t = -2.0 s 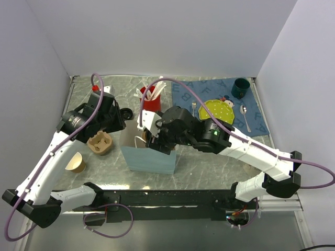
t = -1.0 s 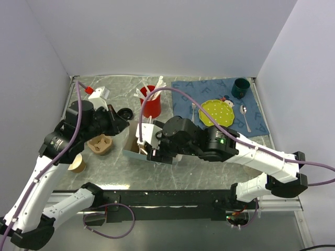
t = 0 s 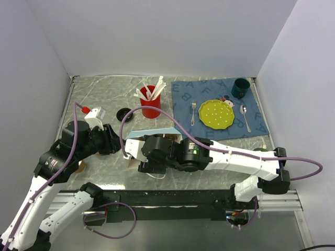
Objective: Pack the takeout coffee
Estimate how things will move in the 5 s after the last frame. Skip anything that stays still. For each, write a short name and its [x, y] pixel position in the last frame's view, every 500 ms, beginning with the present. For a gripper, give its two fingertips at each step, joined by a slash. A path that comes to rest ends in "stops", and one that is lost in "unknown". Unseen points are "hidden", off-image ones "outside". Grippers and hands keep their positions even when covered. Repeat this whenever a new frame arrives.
light blue paper bag: [154, 148] [154, 147] [154, 146] [155, 146] [155, 145] [155, 144] [153, 148] [150, 149] [148, 146] [147, 147] [146, 150]
robot's left gripper: [121, 141]/[126, 141] [120, 143]/[127, 143] [124, 149]/[126, 148] [129, 150]/[129, 150] [131, 154]/[131, 154] [132, 155]/[132, 155] [126, 153]/[131, 153] [126, 156]/[126, 156] [126, 158]/[127, 158] [115, 150]/[123, 151] [113, 148]/[119, 148]
robot's right gripper: [153, 163]/[156, 145] [155, 161]/[158, 144] [155, 159]/[159, 142] [164, 154]/[165, 137] [168, 153]/[165, 137] [163, 149]/[161, 133] [163, 157]/[161, 141] [157, 156]/[155, 140] [159, 149]/[157, 133] [158, 154]/[157, 138] [156, 160]/[156, 143]

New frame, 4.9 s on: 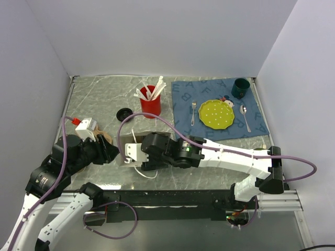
robot's left gripper: [113, 149]/[120, 149] [117, 147]/[117, 147] [121, 150]/[121, 150] [123, 150]/[123, 150] [123, 151]/[123, 151] [123, 152]/[123, 152] [124, 152]/[124, 152] stops
robot's right gripper: [156, 158]/[156, 142] [156, 161]/[156, 145] [154, 154]/[152, 138] [159, 155]/[156, 139] [158, 152]/[155, 137] [152, 150]/[149, 135] [158, 144]/[156, 128] [160, 146]/[157, 132] [156, 146]/[154, 131] [148, 147]/[147, 132] [153, 145]/[153, 130]

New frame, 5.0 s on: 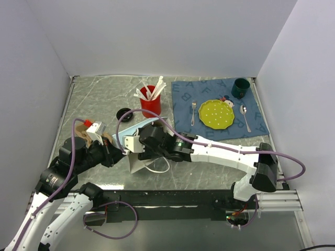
light blue paper bag: [144, 143] [145, 143] [145, 143] [146, 142] [144, 141] [144, 140] [144, 138] [146, 137] [147, 144] stops
coffee cup with black lid: hidden hidden hidden hidden hidden hidden hidden [181, 134] [191, 151] [198, 159] [209, 162]
robot's left gripper: [127, 152]/[127, 152] [127, 151]/[127, 151] [128, 151]/[128, 151] [127, 151]/[127, 151] [129, 150]/[129, 150] [131, 149]/[131, 149] [130, 148]/[130, 148] [128, 144]/[128, 144] [129, 145]/[129, 145] [130, 153]/[130, 153] [132, 150]/[132, 150]
robot's right gripper: [152, 146]/[152, 131] [158, 143]/[158, 128] [152, 144]/[152, 129] [164, 146]/[166, 129] [164, 140]/[164, 125] [154, 139]/[155, 124] [153, 143]/[155, 128] [183, 143]/[190, 124] [195, 146]/[208, 135] [195, 156]/[210, 151] [205, 161]/[219, 157]

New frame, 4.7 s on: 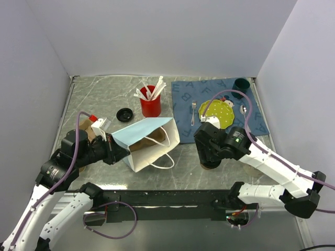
light blue paper bag: [147, 144] [148, 143] [150, 141] [150, 143] [150, 144] [151, 138] [152, 129] [152, 130] [149, 124] [148, 129] [148, 130]
brown pulp cup carrier: [147, 140] [149, 139] [150, 138] [150, 140] [150, 141] [154, 134] [159, 125] [158, 124] [150, 120] [146, 128] [149, 129]
robot's left gripper: [130, 152]/[130, 152] [133, 149]/[133, 149] [133, 149]/[133, 149] [132, 151]/[132, 151] [131, 151]/[131, 151] [132, 151]/[132, 151] [123, 140]/[123, 140] [125, 140]/[125, 140] [121, 135]/[121, 135] [117, 130]/[117, 130] [120, 136]/[120, 136]
robot's right gripper: [203, 158]/[219, 154] [202, 165]/[216, 161] [201, 163]/[216, 160] [201, 161]/[218, 158] [183, 132]/[193, 128] [178, 136]/[184, 133] [182, 112]/[182, 112] [179, 115]/[179, 115] [182, 124]/[182, 124] [178, 127]/[178, 127] [176, 130]/[176, 130]

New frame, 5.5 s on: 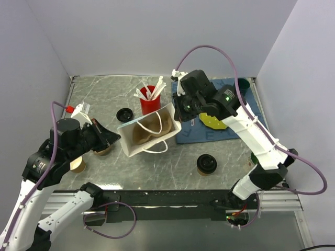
light blue paper bag: [149, 131] [150, 129] [152, 129] [153, 131] [155, 134] [156, 133] [154, 125] [152, 119] [163, 149] [164, 144] [157, 134]
brown pulp cup carrier: [151, 130] [155, 132] [159, 130] [159, 131] hidden hidden [157, 128] [152, 123] [163, 152] [167, 139] hidden
robot's left gripper: [120, 135]/[120, 135] [120, 129]/[120, 129] [124, 141]/[124, 141] [126, 138]/[127, 138] [117, 146]/[126, 141] [116, 134]/[127, 130] [128, 122]/[128, 122] [109, 118]/[121, 114] [107, 132]/[121, 128] [114, 139]/[127, 135] [120, 126]/[134, 124]
robot's right gripper: [175, 118]/[175, 118] [176, 117]/[176, 117] [173, 109]/[173, 109] [178, 116]/[178, 116] [179, 135]/[181, 134] [180, 132]/[187, 131] [180, 119]/[180, 119] [184, 126]/[184, 126] [184, 127]/[184, 127] [177, 124]/[178, 123] [172, 114]/[180, 109]

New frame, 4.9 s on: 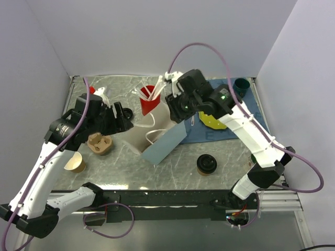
light blue paper bag: [155, 134] [163, 133] [163, 133] [164, 136] [166, 138] [166, 140] [166, 139] [165, 137] [162, 136] stops
brown pulp cup carrier: hidden hidden hidden hidden hidden hidden hidden [163, 142] [159, 137] stops
robot's left gripper: [119, 128]/[132, 125] [121, 127]/[134, 125] [126, 137]/[137, 130] [135, 138]/[143, 132] [141, 134]/[141, 134] [134, 136]/[134, 136] [135, 135]/[142, 133] [140, 129]/[140, 129] [138, 141]/[138, 141] stops
robot's right gripper: [171, 118]/[178, 114] [176, 120]/[183, 115] [172, 127]/[175, 122] [169, 139]/[170, 136] [162, 145]/[165, 141] [162, 138]/[164, 133] [162, 138]/[164, 133] [161, 136]/[163, 130] [158, 149]/[159, 145] [159, 144]/[161, 138] [156, 145]/[157, 141]

